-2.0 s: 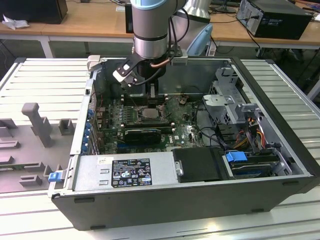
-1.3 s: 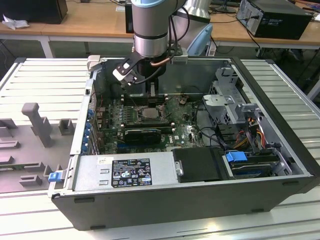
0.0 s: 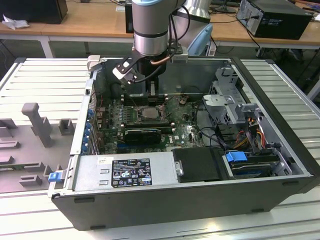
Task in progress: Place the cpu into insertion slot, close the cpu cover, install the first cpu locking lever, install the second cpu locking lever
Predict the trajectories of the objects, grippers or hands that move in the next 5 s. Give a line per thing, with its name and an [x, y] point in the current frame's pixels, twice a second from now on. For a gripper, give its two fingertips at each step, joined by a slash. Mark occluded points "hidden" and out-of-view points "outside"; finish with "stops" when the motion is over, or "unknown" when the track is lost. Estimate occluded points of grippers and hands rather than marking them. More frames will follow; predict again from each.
gripper: [152, 112]/[152, 112] [152, 112]/[152, 112] [152, 111]/[152, 111] [152, 111]/[152, 111] [155, 111]/[155, 110] [156, 106]/[156, 106] [156, 104]/[156, 103] [157, 104]/[157, 104] [161, 104]/[161, 104] [166, 104]/[166, 104] [172, 105]/[172, 105]

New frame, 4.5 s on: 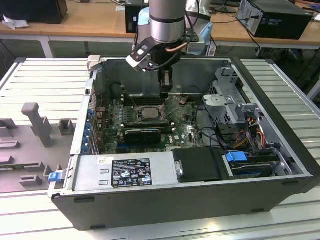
gripper: [166, 104]/[166, 104] [172, 105]/[172, 105] [177, 105]/[177, 105] [183, 105]/[183, 105] [185, 107]/[185, 107] [187, 106]/[187, 106] [186, 108]/[186, 108] [184, 108]/[184, 108] [181, 108]/[181, 108] [179, 109]/[179, 108] [178, 109]/[178, 108]

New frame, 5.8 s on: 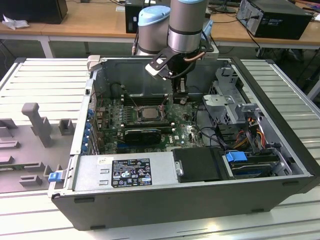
metal CPU socket cover: [165, 105] [164, 105] [164, 105] [164, 105] [163, 105] [163, 105] [163, 105] [162, 105] [159, 107] [151, 113] [151, 113]
gripper: [177, 109]/[177, 109] [176, 109]/[176, 109] [175, 109]/[175, 109] [174, 109]/[174, 109] [173, 109]/[173, 109] [173, 109]/[172, 109] [171, 109]/[171, 109] [170, 109]/[170, 109] [168, 109]/[168, 109] [166, 109]/[166, 109] [164, 109]/[164, 109]

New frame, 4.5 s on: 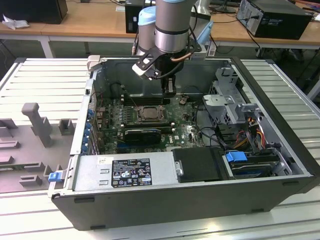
gripper: [166, 109]/[166, 109] [164, 109]/[164, 109] [163, 109]/[163, 109] [163, 109]/[163, 109] [162, 109]/[162, 109] [160, 109]/[160, 109] [158, 111]/[158, 111] [156, 113]/[156, 113] [151, 113]/[151, 113] [147, 114]/[147, 113] [146, 112]/[146, 112]

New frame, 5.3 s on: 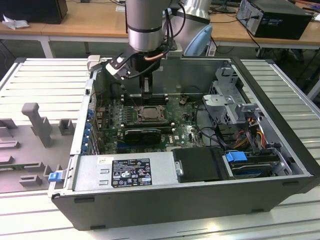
gripper: [146, 108]/[146, 108] [146, 101]/[146, 101] stops

